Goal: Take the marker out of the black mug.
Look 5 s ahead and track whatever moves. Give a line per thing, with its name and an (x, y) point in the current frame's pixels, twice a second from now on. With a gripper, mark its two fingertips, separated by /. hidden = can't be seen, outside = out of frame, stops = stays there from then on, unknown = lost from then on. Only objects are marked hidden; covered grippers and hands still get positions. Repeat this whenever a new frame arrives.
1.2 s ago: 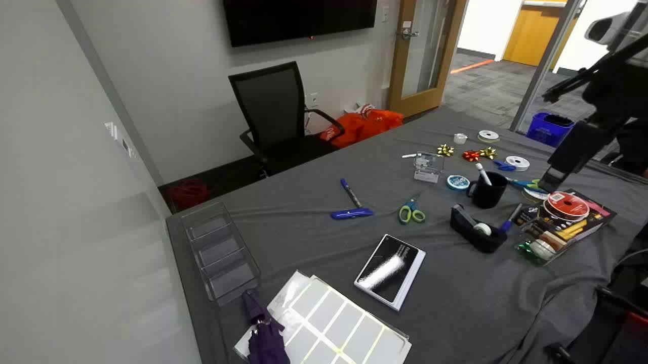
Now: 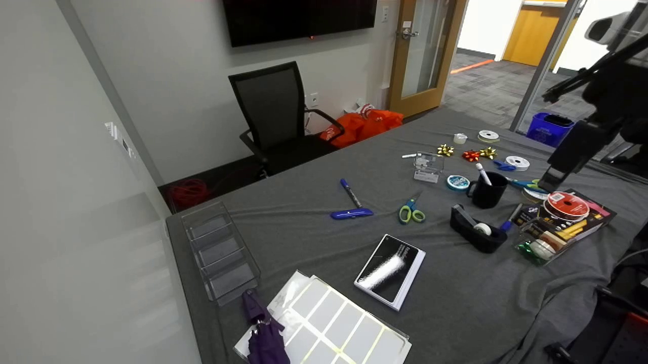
gripper: (568, 166)/(546, 184) (556, 144)/(539, 157) (516, 129)/(501, 141) (506, 136)/(492, 147) (501, 135)/(487, 146) (491, 155)/(480, 165) (488, 172)/(484, 176) (495, 171)/(493, 173) (499, 165)/(492, 173) (490, 172)/(484, 179) (493, 170)/(486, 176)

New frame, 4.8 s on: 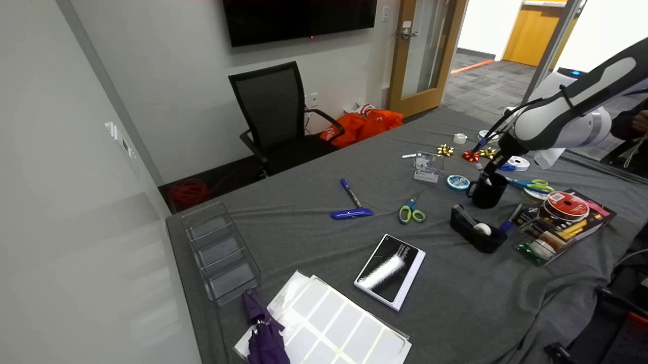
white marker with purple cap: (487, 180) (487, 180) (487, 180) (487, 180) (487, 180) (487, 180) (487, 180) (486, 179) (490, 177) (499, 172) (517, 190)
gripper: (491, 171)/(484, 178) (495, 169)/(489, 175) (494, 173)/(486, 182) (492, 175)/(486, 184) (492, 167)/(485, 177) (485, 168)/(478, 178) (481, 172)/(479, 174) (482, 170)/(480, 172) (476, 154)/(474, 155) (487, 144)/(486, 145) (509, 174)/(509, 176)

